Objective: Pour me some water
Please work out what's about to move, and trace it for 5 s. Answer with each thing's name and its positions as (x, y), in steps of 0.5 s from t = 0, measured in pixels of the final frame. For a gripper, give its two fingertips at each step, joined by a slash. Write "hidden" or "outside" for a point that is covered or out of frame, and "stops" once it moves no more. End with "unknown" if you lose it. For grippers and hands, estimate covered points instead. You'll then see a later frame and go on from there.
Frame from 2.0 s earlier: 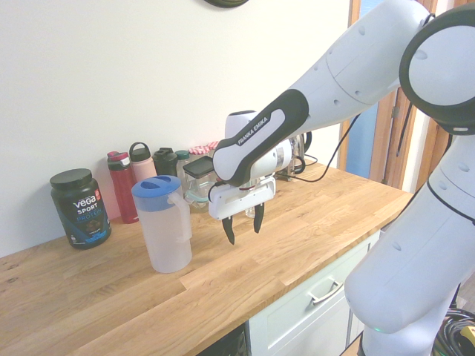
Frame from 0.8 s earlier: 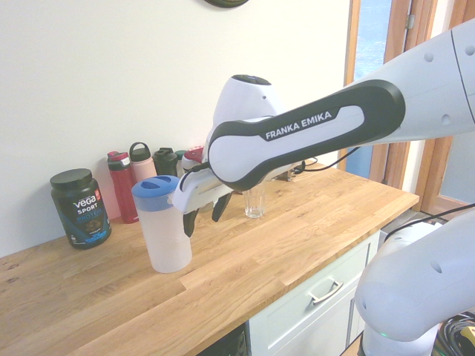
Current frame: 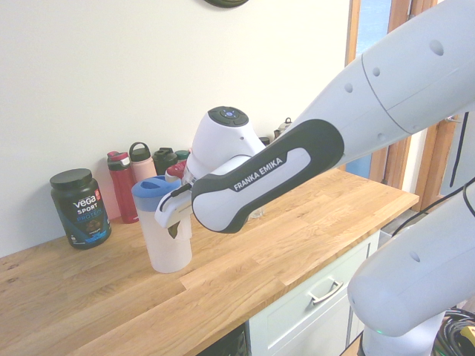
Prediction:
translucent pitcher with blue lid: (164, 224) (164, 224) (164, 224) (165, 224) (174, 219) (210, 209) (263, 200) (293, 186) (304, 180) (301, 176) (297, 171)
robot gripper with black fingers: (174, 238)/(200, 220) (175, 232)/(198, 217) (176, 228)/(191, 219) (178, 223)/(185, 219) (188, 214)/(193, 210) (224, 196)/(230, 193) (279, 183)/(283, 180) (309, 168)/(311, 166) (319, 162)/(321, 160) (312, 159)/(315, 156) (304, 155)/(307, 153)

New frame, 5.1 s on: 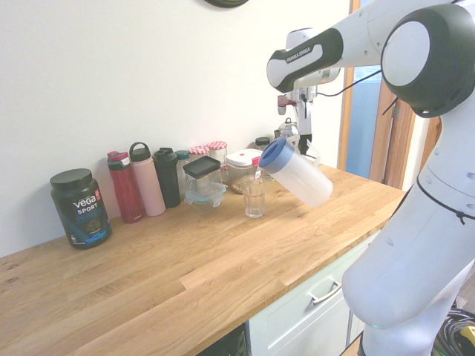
translucent pitcher with blue lid: (296, 171) (298, 163) (301, 164) (300, 163) (296, 163) (295, 164) (290, 171) (272, 187) (249, 194) (185, 174) (180, 214)
robot gripper with black fingers: (303, 155)/(306, 153) (302, 148)/(307, 147) (302, 150)/(307, 148) (301, 149)/(306, 148) (297, 150)/(302, 148) (297, 151)/(302, 149) (296, 157)/(301, 155) (283, 173)/(288, 171) (263, 182)/(268, 179) (200, 173)/(206, 169) (193, 209)/(199, 205)

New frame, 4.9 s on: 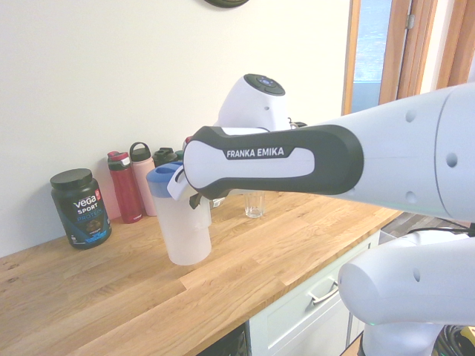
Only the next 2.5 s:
translucent pitcher with blue lid: (181, 214) (176, 217) (172, 220) (168, 223) stops
robot gripper with black fingers: (194, 208)/(200, 205) (189, 213)/(195, 209) (184, 218)/(191, 214) (180, 222)/(190, 216) (178, 220)/(200, 209) (197, 219)/(223, 206)

